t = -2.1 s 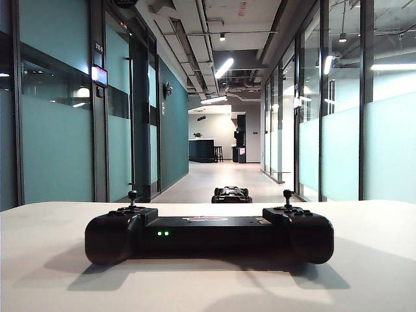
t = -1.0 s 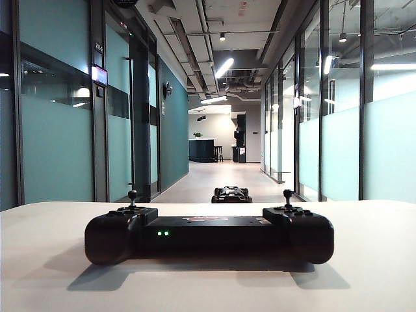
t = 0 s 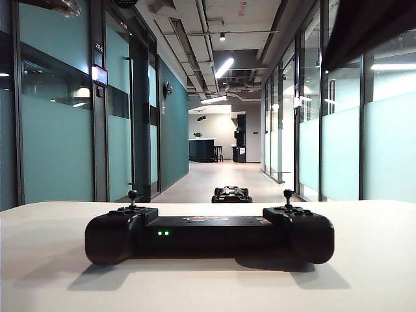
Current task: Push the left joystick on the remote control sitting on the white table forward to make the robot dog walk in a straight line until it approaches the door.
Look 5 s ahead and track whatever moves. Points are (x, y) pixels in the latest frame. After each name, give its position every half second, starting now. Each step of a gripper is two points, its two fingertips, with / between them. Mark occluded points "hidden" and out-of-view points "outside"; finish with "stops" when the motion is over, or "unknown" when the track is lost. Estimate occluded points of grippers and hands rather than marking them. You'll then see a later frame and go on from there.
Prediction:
black remote control: (209, 235) (209, 235) (209, 235) (209, 235) (209, 236) (209, 235) (209, 235) (209, 235) (207, 235) (215, 229) (230, 231)
robot's left gripper: (83, 14)/(83, 14) (84, 14)/(84, 14) (85, 13)/(85, 13) (86, 12)/(86, 12) (87, 11)/(87, 11) (87, 11)/(87, 11) (87, 11)/(87, 11) (87, 11)/(87, 11) (87, 11)/(87, 11) (109, 38)/(109, 38) (146, 109)/(146, 109)
robot's right gripper: (326, 74)/(328, 75) (278, 125)/(354, 152) (288, 195)/(367, 210) (279, 218)/(354, 229) (270, 227)/(344, 233) (267, 236)/(342, 242) (276, 248)/(334, 252) (269, 247)/(328, 253) (284, 248)/(322, 252) (299, 248)/(340, 252) (302, 248)/(343, 252)

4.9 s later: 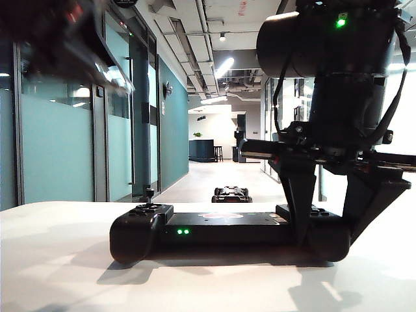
robot dog: (231, 196) (231, 196) (231, 196) (231, 196) (231, 195) (232, 194) (233, 189) (235, 185) (236, 181) (238, 178) (239, 175)
robot's left gripper: (142, 100)/(142, 100) (160, 168)/(160, 168) (165, 198)/(165, 198) (170, 214)/(170, 214) (173, 211)/(173, 211) (174, 210)/(174, 210) (174, 209)/(174, 209) (174, 209)/(174, 209) (174, 209)/(174, 209) (174, 209)/(174, 209) (181, 148)/(181, 148)

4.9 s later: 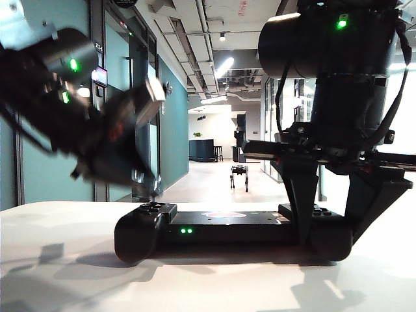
black remote control: (233, 231) (232, 233) (229, 233) (226, 233) stops
robot's left gripper: (177, 196)/(177, 196) (124, 23)/(124, 23) outside outside outside outside outside outside outside outside outside
robot's right gripper: (302, 248)/(344, 252) (303, 248)/(343, 251) (281, 249)/(345, 253) (275, 191)/(335, 195) (338, 81)/(340, 81) (339, 46)/(341, 46) (339, 42)/(341, 43) stops

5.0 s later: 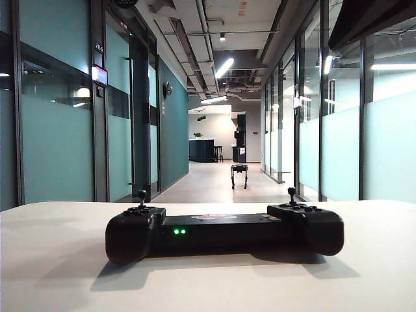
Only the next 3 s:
robot's right gripper: (339, 42)/(341, 43) (339, 42)/(341, 43) (388, 27)/(390, 27) outside outside stops

